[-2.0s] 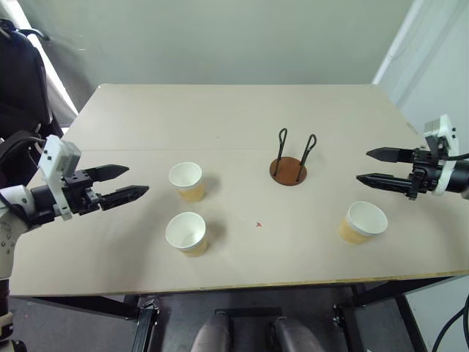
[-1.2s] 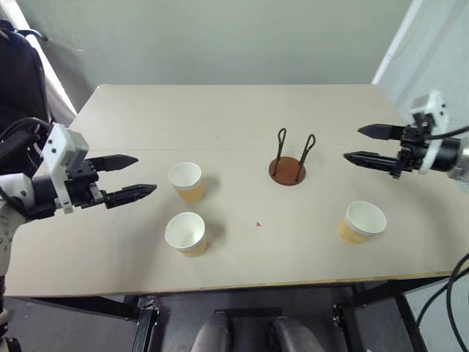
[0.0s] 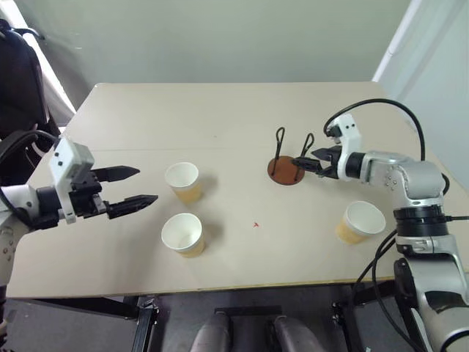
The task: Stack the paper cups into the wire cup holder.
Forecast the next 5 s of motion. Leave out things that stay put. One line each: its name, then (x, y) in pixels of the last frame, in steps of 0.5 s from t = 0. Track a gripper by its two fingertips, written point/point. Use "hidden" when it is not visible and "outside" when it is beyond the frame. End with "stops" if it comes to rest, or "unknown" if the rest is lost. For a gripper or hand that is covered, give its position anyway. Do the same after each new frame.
wire cup holder with wooden base: (289, 161) (289, 161) (270, 180) (250, 223) stops
yellow and white paper cup: (362, 222) (362, 222) (362, 222) (362, 222) (362, 222) (362, 222) (362, 222) (359, 221) (356, 216) (301, 171) (268, 173)
left gripper: (140, 171)/(158, 197) (136, 169)/(155, 195) (136, 167)/(155, 194) (138, 166)/(158, 194) (140, 167)/(157, 196) (142, 167)/(157, 198) (150, 172)/(159, 208) (154, 177)/(161, 213) (157, 181)/(163, 218) (154, 183)/(161, 219) (153, 185)/(161, 221)
right gripper: (311, 153)/(291, 161) (300, 150)/(296, 152) (287, 166)/(284, 169) (262, 204)/(261, 209) (283, 187)/(282, 204) (305, 170)/(304, 199) (340, 173)/(339, 211) (348, 201)/(347, 224) (358, 218)/(354, 227) (316, 176)/(308, 185) (284, 175)/(274, 189)

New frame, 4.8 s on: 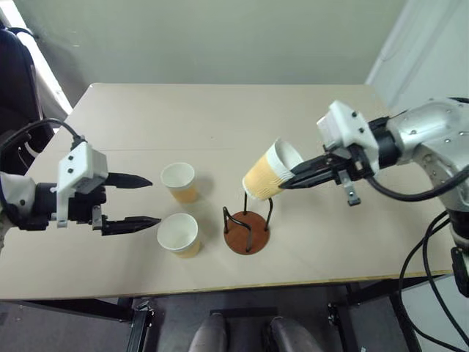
yellow and white paper cup: (272, 170) (262, 177) (249, 204) (244, 214) (244, 214) (244, 214) (244, 214) (244, 214) (250, 215) (254, 215) (255, 216)
yellow and white paper cup: (183, 235) (183, 235) (183, 235) (183, 235) (183, 235) (181, 216) (199, 178) (240, 145) (247, 173) (257, 204) (259, 210)
left gripper: (153, 184)/(161, 220) (152, 186)/(160, 221) (154, 188)/(162, 225) (168, 210)/(163, 251) (181, 233)/(172, 263) (180, 220)/(177, 232) (193, 182)/(195, 189) (232, 150)/(234, 159) (239, 180)/(241, 188) (255, 177)/(238, 206) (238, 177)/(224, 202)
right gripper: (289, 172)/(278, 186) (277, 180)/(268, 194) (264, 178)/(269, 210) (305, 162)/(313, 202) (337, 153)/(344, 197) (339, 152)/(344, 198) (338, 152)/(341, 198) (336, 155)/(337, 200) (338, 157)/(338, 202) stops

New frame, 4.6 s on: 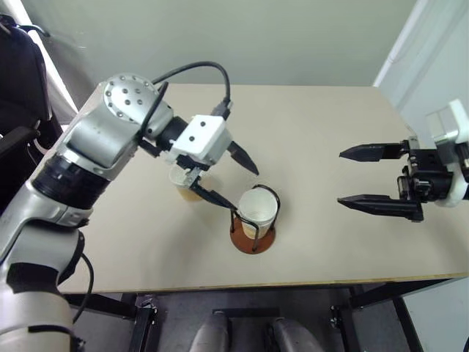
yellow and white paper cup: (184, 182) (186, 182) (188, 182) (187, 180) (184, 180) (187, 180) (189, 176) (246, 154) (262, 187) (262, 206) (262, 206)
left gripper: (259, 175)/(237, 210) (233, 178)/(221, 200) (208, 181)/(205, 190) (196, 181)/(196, 185) (193, 152)/(191, 177) (187, 179)/(185, 197) (191, 182)/(192, 189) (240, 160)/(243, 169) (258, 169)/(249, 188) (242, 142)/(232, 175) (183, 151)/(185, 183)
right gripper: (339, 155)/(337, 200) (340, 155)/(338, 200) (341, 156)/(338, 201) (341, 156)/(339, 201) (339, 156)/(336, 201) (337, 159)/(335, 202) (336, 160)/(335, 204) (338, 159)/(335, 203) (341, 159)/(338, 203) (343, 159)/(339, 202) (369, 166)/(363, 200)

